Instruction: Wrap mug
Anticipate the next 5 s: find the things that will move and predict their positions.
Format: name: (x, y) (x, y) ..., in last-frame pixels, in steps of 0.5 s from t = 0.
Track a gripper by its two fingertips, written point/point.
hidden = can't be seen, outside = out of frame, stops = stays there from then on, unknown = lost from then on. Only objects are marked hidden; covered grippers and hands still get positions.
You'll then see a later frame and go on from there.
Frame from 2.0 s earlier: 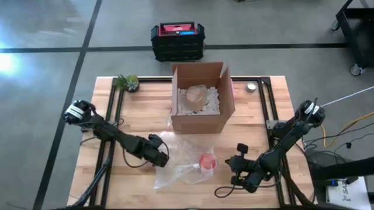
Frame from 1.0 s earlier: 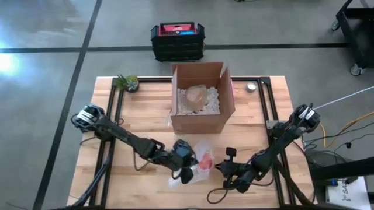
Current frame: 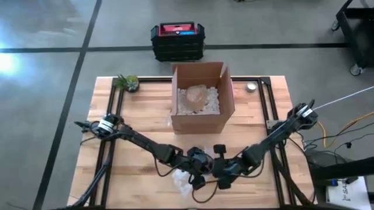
clear bubble wrap sheet: (194, 170) (195, 169) (196, 167) (199, 165) (202, 165) (199, 165) (196, 166) (198, 165) (199, 165) stops
left gripper: (208, 165)/(207, 167) (199, 167)/(198, 171) (191, 168)/(189, 176) (198, 167)/(198, 173) (200, 161)/(199, 164) (199, 162)/(198, 164) (193, 163)/(193, 169) (196, 166)/(195, 172) (199, 162)/(199, 164) (202, 161)/(202, 163) (202, 161)/(202, 163)
right gripper: (207, 166)/(208, 170) (206, 166)/(207, 170) (205, 166)/(205, 169) (204, 166)/(205, 169) (206, 162)/(207, 168) (195, 166)/(195, 169) (195, 167)/(196, 169) (195, 167)/(196, 169) (195, 167)/(196, 169) (201, 159)/(202, 164) (198, 163)/(199, 167)

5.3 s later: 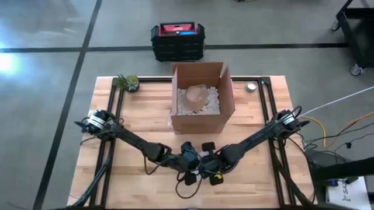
right gripper: (197, 166)/(198, 169) (199, 169)/(200, 172) (202, 167)/(203, 170) (204, 165)/(205, 168) (205, 165)/(206, 167) (205, 164)/(206, 167) (203, 164)/(204, 167) (201, 164)/(202, 167) (199, 164)/(199, 167) (200, 161)/(201, 165) (201, 157)/(203, 163)

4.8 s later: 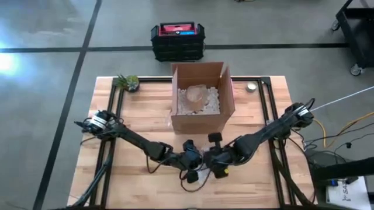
white mug with red interior: hidden hidden hidden hidden hidden hidden (205, 162) (205, 162) (205, 160) (207, 156) (208, 154)
clear bubble wrap sheet: (203, 166) (203, 167) (203, 166) (203, 166) (203, 163) (204, 162) (205, 160) (205, 160) (205, 159) (207, 157) (208, 156)
left gripper: (204, 159)/(204, 162) (204, 159)/(204, 162) (201, 159)/(200, 163) (192, 160)/(192, 166) (199, 166)/(199, 173) (202, 167)/(202, 170) (204, 165)/(204, 168) (203, 166)/(203, 168) (204, 165)/(204, 167) (205, 162)/(205, 164) (201, 158)/(201, 161)
right gripper: (202, 156)/(203, 162) (200, 159)/(202, 165) (200, 163)/(200, 166) (200, 164)/(200, 166) (200, 164)/(200, 167) (199, 165)/(200, 167) (205, 162)/(206, 167) (201, 164)/(202, 169) (203, 162)/(203, 165) (214, 151)/(215, 155) (218, 144)/(218, 150)

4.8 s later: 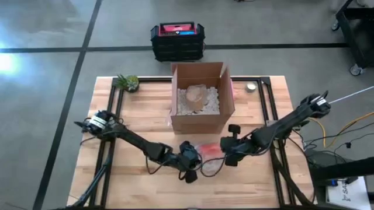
white mug with red interior: (209, 155) (207, 153) (201, 165) (190, 176) (185, 179) (187, 178) (189, 177) (192, 177) stops
clear bubble wrap sheet: (209, 157) (207, 156) (201, 169) (190, 179) (185, 181) (187, 180) (190, 179) (193, 179) stops
left gripper: (202, 160)/(202, 163) (199, 155)/(200, 159) (204, 155)/(205, 159) (205, 154)/(205, 160) (199, 159)/(199, 166) (190, 168)/(189, 176) (189, 172)/(188, 178) (195, 170)/(194, 173) stops
right gripper: (220, 143)/(220, 149) (214, 145)/(214, 151) (209, 153)/(208, 158) (207, 155)/(206, 161) (203, 160)/(204, 165) (198, 169)/(198, 173) (199, 169)/(201, 173) (207, 168)/(209, 174) (205, 179)/(207, 184) (199, 178)/(200, 183) (192, 178)/(193, 181)

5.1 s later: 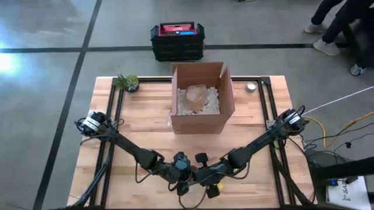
white mug with red interior: (191, 174) (189, 173) (189, 172) hidden hidden hidden (188, 169) stops
clear bubble wrap sheet: (191, 177) (189, 176) (189, 174) (190, 173) (190, 172) hidden (188, 170) stops
left gripper: (196, 172)/(195, 174) (188, 172)/(187, 178) (189, 170)/(188, 176) (194, 168)/(193, 172) (196, 167)/(195, 170) (195, 167)/(194, 170) (188, 160)/(187, 166) (189, 163)/(188, 168) stops
right gripper: (192, 178)/(193, 181) (192, 175)/(193, 177) (192, 174)/(193, 177) (192, 172)/(193, 175) (194, 172)/(195, 177) (190, 171)/(192, 175) (191, 172)/(192, 175) (190, 173)/(191, 175) (190, 172)/(191, 174) (190, 170)/(191, 174) (188, 168)/(189, 172)

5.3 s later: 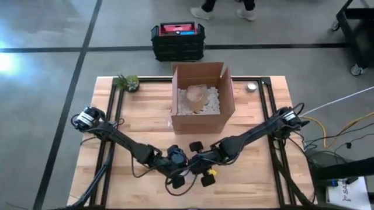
left gripper: (191, 164)/(190, 167) (186, 163)/(185, 167) (181, 161)/(179, 167) (179, 161)/(177, 167) (182, 162)/(181, 169) (189, 161)/(188, 165) (185, 162)/(184, 166) (178, 166)/(177, 170) (182, 164)/(182, 169) (188, 162)/(188, 166) (189, 162)/(189, 165)
right gripper: (187, 167)/(188, 171) (189, 163)/(190, 168) (190, 160)/(191, 165) (191, 159)/(192, 165) (192, 163)/(193, 167) (187, 164)/(188, 168) (184, 164)/(185, 167) (183, 164)/(183, 167) (183, 164)/(184, 167) (186, 162)/(187, 166) (189, 160)/(191, 166)

